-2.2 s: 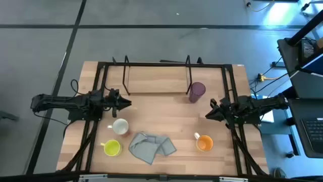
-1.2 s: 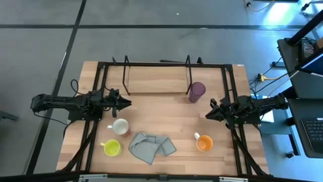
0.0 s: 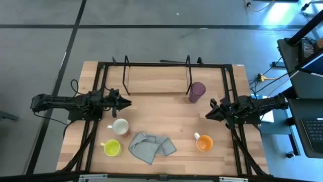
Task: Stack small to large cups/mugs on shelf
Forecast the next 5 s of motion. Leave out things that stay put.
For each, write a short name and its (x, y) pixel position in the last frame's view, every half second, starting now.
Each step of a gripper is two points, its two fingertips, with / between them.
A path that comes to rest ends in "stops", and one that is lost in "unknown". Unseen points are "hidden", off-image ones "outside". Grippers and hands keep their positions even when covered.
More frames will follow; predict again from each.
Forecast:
robot's right gripper: (207, 118)/(206, 117) (207, 118)/(206, 117) (206, 118)/(206, 117) (219, 92)/(218, 90) (231, 86)/(231, 84) (220, 65)/(221, 64) (213, 69)/(213, 68) (216, 63)/(216, 63) (215, 64)/(215, 63) (217, 61)/(217, 60) (220, 72)/(222, 72)

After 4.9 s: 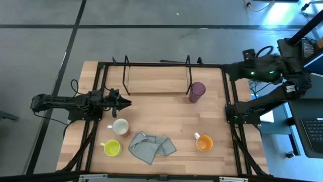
purple plastic cup: (197, 92) (197, 92) (197, 92) (197, 92) (197, 92) (197, 92) (197, 92) (198, 93) (201, 95) (194, 97) (181, 87)
robot's right gripper: (219, 68)/(220, 67) (210, 85)/(211, 84) (206, 89)/(208, 88) (206, 82)/(208, 81) (202, 82)/(206, 78) (199, 87)/(203, 83) (199, 90)/(203, 86) (201, 85)/(201, 84) (205, 87)/(205, 87) (199, 90)/(200, 90) (181, 81)/(181, 81)

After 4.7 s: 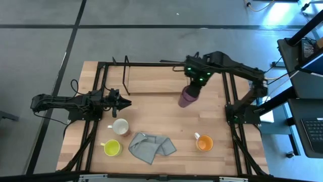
purple plastic cup: (188, 97) (177, 80) (177, 78) (177, 75) (178, 76) (179, 74) (178, 71) stops
robot's left gripper: (132, 102)/(132, 104) (132, 102)/(132, 104) (132, 102)/(132, 104) (132, 102)/(132, 104) (132, 102)/(132, 104) (132, 102)/(132, 104) (132, 102)/(132, 104) (132, 102)/(132, 104) (132, 98)/(132, 100) (124, 83)/(124, 84) (125, 87)/(125, 88)
robot's right gripper: (193, 89)/(193, 89) (181, 72)/(181, 72) (184, 65)/(184, 65) (181, 67)/(181, 66) (182, 69)/(182, 68) (184, 66)/(184, 65) (182, 65)/(184, 63) (182, 61)/(185, 59) (180, 75)/(181, 72) (190, 75)/(192, 71) (190, 78)/(191, 75)

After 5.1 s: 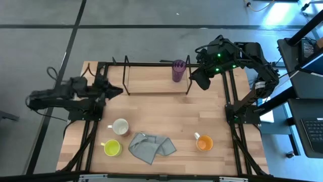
white and red mug: (121, 127) (121, 127) (121, 127) (121, 127) (121, 127) (121, 127) (121, 127) (121, 128) (122, 128) (134, 109) (146, 91)
robot's left gripper: (123, 90)/(123, 92) (112, 102)/(113, 104) (114, 117)/(115, 119) (117, 121)/(118, 124) (118, 121)/(119, 123) (114, 121)/(114, 124) (117, 121)/(118, 123) (118, 121)/(119, 124) (120, 121)/(120, 122) (123, 107)/(124, 107) (138, 79)/(139, 79)
robot's right gripper: (189, 80)/(191, 76) (189, 90)/(192, 86) (188, 98)/(191, 95) (188, 98)/(191, 94) (187, 97)/(190, 93) (186, 95)/(188, 91) (186, 95)/(188, 91) (186, 95)/(188, 91) (187, 92)/(190, 88) (193, 88)/(196, 85) (197, 86)/(201, 83)

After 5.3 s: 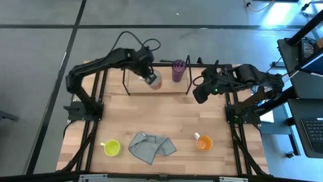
white and red mug: (153, 79) (155, 75) (154, 72) (154, 74) (154, 75) stops
robot's left gripper: (149, 73)/(149, 73) (153, 68)/(153, 69) (150, 67)/(151, 67) (149, 66)/(149, 66) (151, 69)/(151, 69) (151, 68)/(153, 68) (152, 65)/(153, 65) (163, 66)/(164, 67) (169, 69)/(170, 70) stops
robot's right gripper: (197, 89)/(200, 86) (197, 95)/(201, 93) (196, 98)/(200, 95) (195, 98)/(199, 95) (195, 98)/(199, 95) (195, 97)/(199, 95) (195, 97)/(199, 94) (195, 92)/(199, 89) (195, 89)/(199, 87) (195, 87)/(199, 85) (195, 86)/(199, 83)

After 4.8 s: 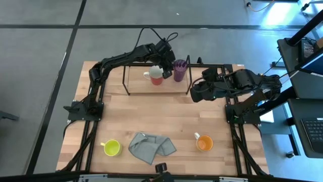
robot's left gripper: (173, 68)/(173, 70) (163, 66)/(164, 68) (147, 59)/(148, 60) (144, 70)/(144, 71) (148, 73)/(149, 75) (153, 74)/(154, 75) (150, 70)/(151, 71) (150, 69)/(150, 70) (151, 70)/(151, 71) (150, 77)/(151, 78) (151, 76)/(151, 77)
robot's right gripper: (195, 86)/(199, 84) (195, 84)/(199, 82) (195, 83)/(199, 81) (195, 84)/(199, 81) (195, 84)/(199, 82) (195, 84)/(199, 82) (187, 93)/(190, 92) (177, 91)/(177, 91) (170, 89)/(170, 89) (168, 84)/(168, 84) (167, 84)/(167, 84)

